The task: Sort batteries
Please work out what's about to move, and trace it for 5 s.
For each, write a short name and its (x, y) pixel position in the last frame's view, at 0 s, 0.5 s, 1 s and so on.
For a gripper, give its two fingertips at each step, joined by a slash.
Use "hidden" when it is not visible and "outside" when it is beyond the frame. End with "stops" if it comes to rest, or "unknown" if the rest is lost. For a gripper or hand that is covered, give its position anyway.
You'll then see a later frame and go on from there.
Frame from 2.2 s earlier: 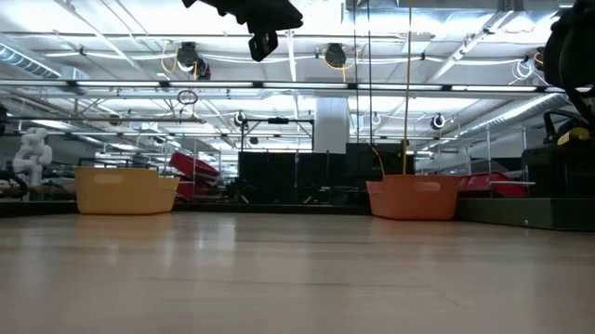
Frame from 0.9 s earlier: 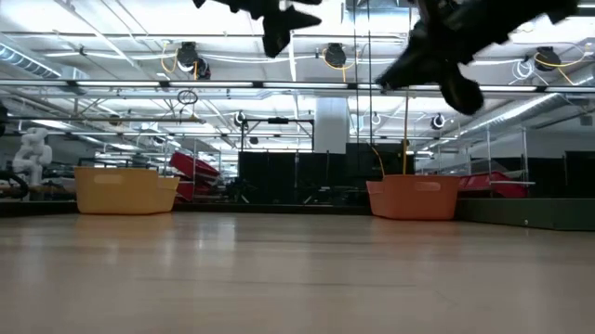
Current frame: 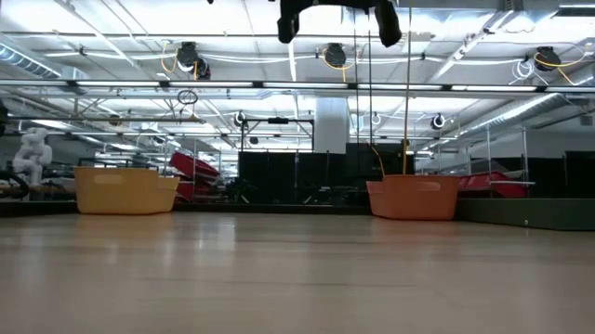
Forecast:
robot's left gripper: outside outside outside outside outside (309, 1)/outside (208, 110)/(210, 110) (156, 153)/(160, 153) (138, 144)/(154, 142) (171, 61)/(180, 46) (192, 31)/(196, 9)
robot's right gripper: outside outside outside outside outside outside/(365, 9) outside/(376, 11) outside/(378, 11) outside/(409, 10) outside/(437, 19) (450, 41)/(449, 48)

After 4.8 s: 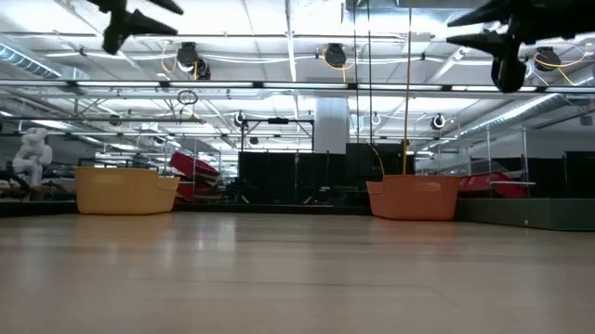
robot's left gripper: (176, 38)/(182, 20) (191, 37)/(193, 13) (177, 71)/(178, 52) (167, 106)/(167, 102) (156, 147)/(157, 146) stops
robot's right gripper: (445, 26)/(445, 38) (459, 52)/(458, 53) (455, 85)/(455, 85) (454, 101)/(454, 101) stops

